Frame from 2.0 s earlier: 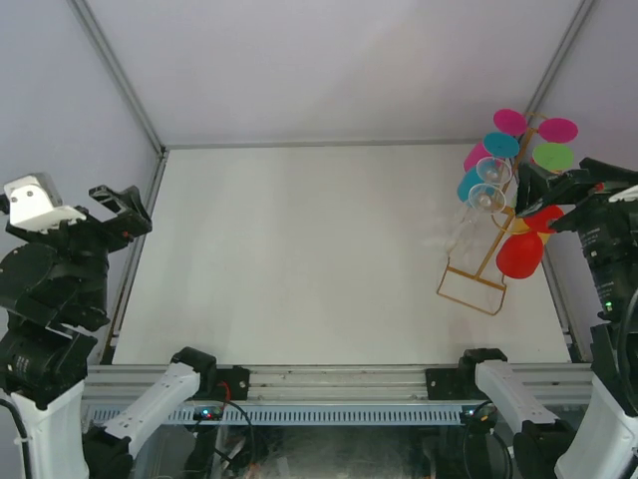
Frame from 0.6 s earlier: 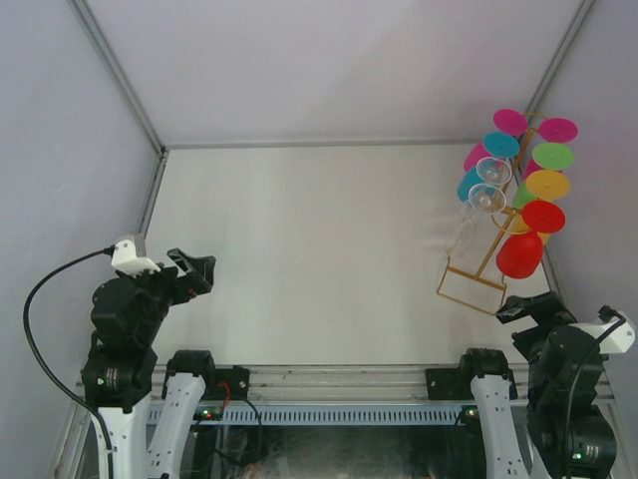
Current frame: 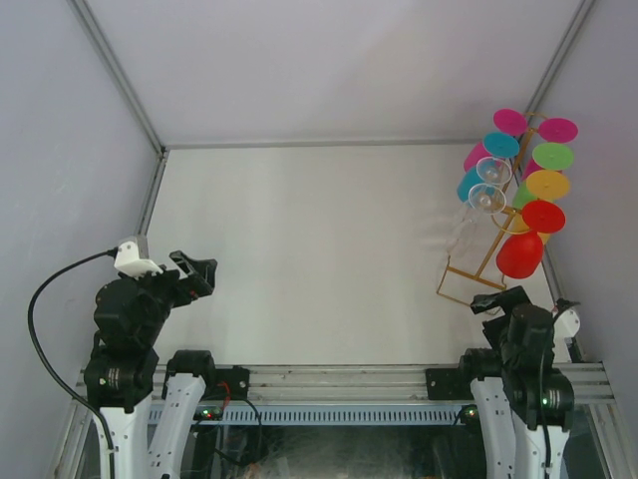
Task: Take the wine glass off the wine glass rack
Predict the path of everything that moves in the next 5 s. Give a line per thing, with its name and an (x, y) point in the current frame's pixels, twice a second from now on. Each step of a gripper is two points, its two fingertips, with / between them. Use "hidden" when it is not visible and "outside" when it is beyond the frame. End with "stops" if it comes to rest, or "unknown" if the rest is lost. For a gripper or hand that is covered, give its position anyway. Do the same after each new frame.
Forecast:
gold wire wine glass rack: (494, 222) (494, 222) (494, 222) (494, 222) (491, 219) (484, 214) (474, 208) (460, 195) (449, 182) (445, 177) (445, 177)
red wine glass: (527, 241) (527, 241) (527, 241) (527, 241) (523, 239) (507, 236) (486, 232) (462, 216) (443, 192) (434, 185) (434, 185)
yellow wine glass: (537, 207) (537, 207) (537, 207) (537, 207) (534, 207) (523, 206) (510, 205) (489, 194) (472, 174) (463, 170) (463, 170)
green wine glass: (541, 177) (541, 177) (541, 177) (541, 177) (539, 177) (532, 179) (524, 180) (509, 172) (495, 155) (488, 153) (488, 153)
magenta wine glass: (547, 151) (547, 151) (547, 151) (547, 151) (546, 151) (544, 155) (541, 159) (531, 153) (519, 140) stops
magenta wine glass: (493, 142) (493, 142) (493, 142) (493, 142) (493, 142) (492, 141) (492, 140) (485, 130) (479, 115) stops
blue wine glass: (485, 169) (485, 169) (485, 169) (485, 169) (484, 168) (480, 165) (476, 162) (465, 148) (454, 131) stops
clear wine glass: (474, 221) (474, 221) (474, 221) (474, 221) (470, 219) (458, 212) (442, 203) (424, 185) (411, 160) (405, 152) (405, 152)
clear wine glass: (480, 193) (480, 193) (480, 193) (480, 193) (478, 191) (469, 186) (458, 179) (445, 163) (433, 143) (429, 136) (429, 136)
robot's right gripper: (478, 298)/(498, 330) (492, 278)/(507, 312) (495, 289)/(508, 322) (493, 285)/(504, 318) (486, 278)/(496, 307) (469, 271)/(480, 295) (450, 261)/(463, 283) (433, 246)/(443, 267) (419, 225)/(427, 245) (404, 221)/(413, 241) (414, 234)/(426, 258)

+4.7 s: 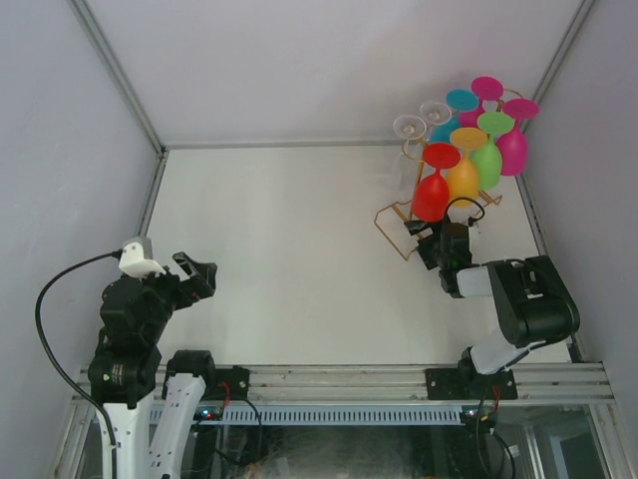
robot's right gripper: (406, 223)/(418, 246) (425, 245)/(437, 270) (477, 225)/(489, 252) (483, 191)/(501, 213) (461, 179)/(471, 196) (459, 165)/(462, 177) (458, 162)/(460, 169) (458, 158)/(459, 161) (457, 158)/(458, 160) (459, 158)/(459, 158) (465, 157)/(465, 158)

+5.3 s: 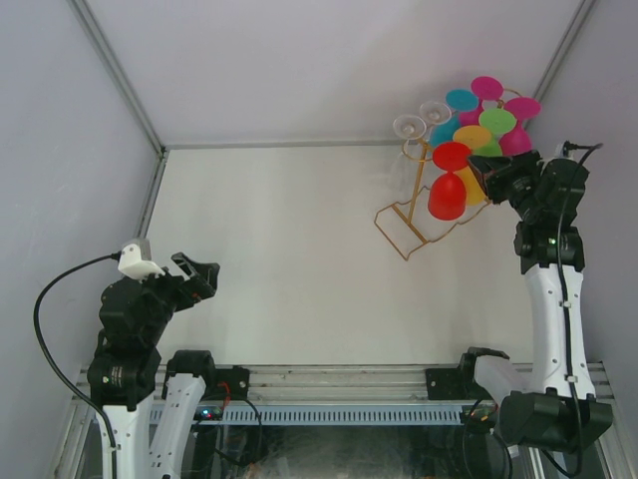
red wine glass: (449, 183) (451, 189) (419, 211) (368, 241) (329, 264) (318, 270) (308, 271) (301, 269) (298, 267) (301, 269) (314, 273)
robot's left gripper: (184, 276)/(215, 264) (185, 276)/(215, 263) (203, 266)/(230, 258) (249, 259)/(261, 256) (292, 269)/(299, 271) (304, 268)/(306, 269) (301, 271)/(301, 271) (295, 271)/(295, 271) (294, 270)/(294, 270) (292, 271)/(292, 271) (273, 271)/(286, 282)
robot's right gripper: (470, 157)/(470, 158) (471, 164)/(471, 165) (435, 191)/(435, 191) (365, 232)/(366, 232) (332, 248)/(332, 248) (322, 258)/(322, 258) (320, 266)/(327, 261) (309, 289)/(315, 284) (302, 283)/(304, 280) (295, 284)/(296, 284) (307, 297)/(307, 296)

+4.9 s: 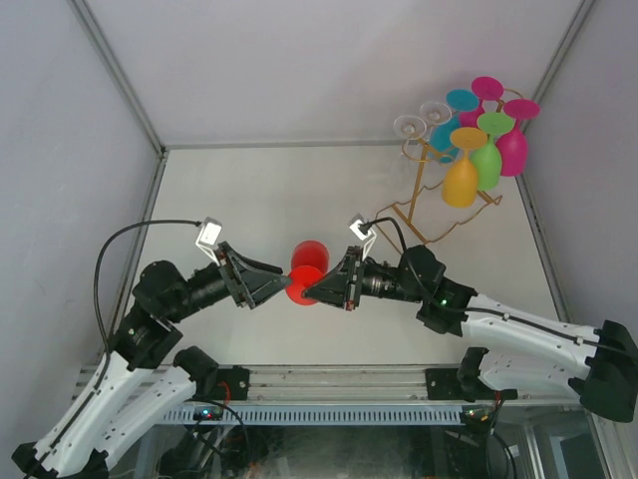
red wine glass: (308, 271) (324, 275) (321, 276) (314, 283) (307, 284) (304, 290) (304, 289) (302, 291) (301, 292) (298, 293) (272, 262)
robot's left gripper: (283, 269)/(291, 277) (252, 275)/(267, 284) (247, 263)/(271, 264) (262, 244)/(290, 247) (285, 252)/(308, 262) (296, 267)/(309, 277) (299, 276)/(306, 283) (302, 283)/(303, 284) (301, 285)/(302, 287) (296, 288)/(296, 288) (275, 257)/(275, 257)
robot's right gripper: (302, 293)/(302, 292) (321, 310)/(322, 309) (325, 327)/(325, 326) (329, 323)/(329, 322) (325, 318)/(324, 317) (323, 321)/(322, 320) (324, 318)/(323, 317) (323, 317)/(323, 317) (323, 316)/(323, 316) (325, 318)/(322, 311) (334, 320)/(333, 301)

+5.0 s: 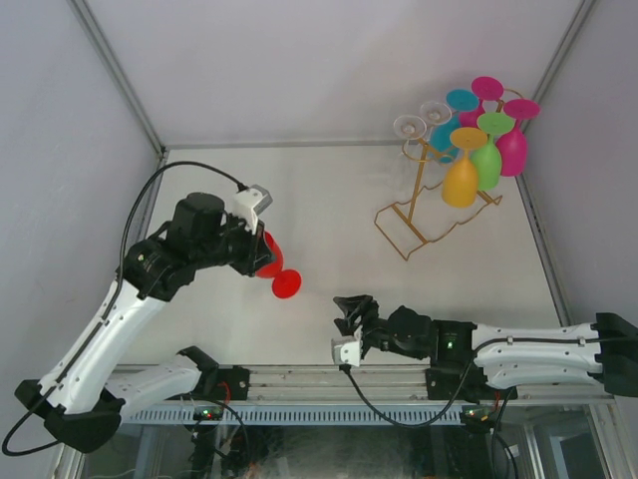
red wine glass: (272, 261) (244, 238) (242, 233) (241, 230) stops
robot's left gripper: (275, 258)/(275, 258) (254, 224)/(254, 224) (252, 214)/(252, 214) (252, 214)/(252, 214) (251, 214)/(251, 214) (243, 216)/(253, 215) (231, 208)/(248, 207) (215, 217)/(243, 213) (193, 228)/(228, 220) (190, 233)/(225, 224) (191, 235)/(226, 226)
robot's right gripper: (334, 320)/(333, 301) (342, 290)/(365, 271) (351, 279)/(382, 273) (356, 280)/(387, 278) (368, 275)/(397, 274) (368, 278)/(397, 278) (372, 277)/(400, 277) (385, 253)/(415, 252) (451, 180)/(489, 190) (485, 157)/(502, 181) (502, 145)/(507, 171)

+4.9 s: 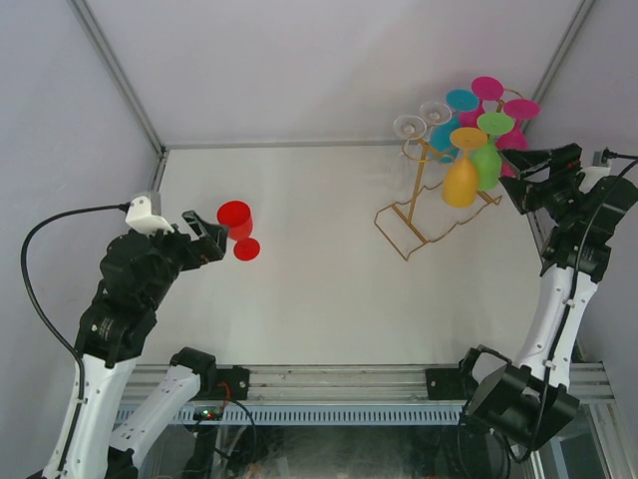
robot's left gripper: (191, 234)/(226, 226) (191, 238)/(225, 230) (188, 240)/(222, 232) (188, 243)/(223, 235) (188, 245)/(223, 237) (190, 246)/(224, 237) stops
robot's right gripper: (501, 150)/(502, 175) (492, 142)/(501, 164) (490, 142)/(494, 157) (484, 135)/(488, 148) (482, 132)/(485, 142) (481, 137)/(483, 142) (482, 137)/(483, 139) (482, 137)/(483, 138) (492, 135)/(492, 136) stops

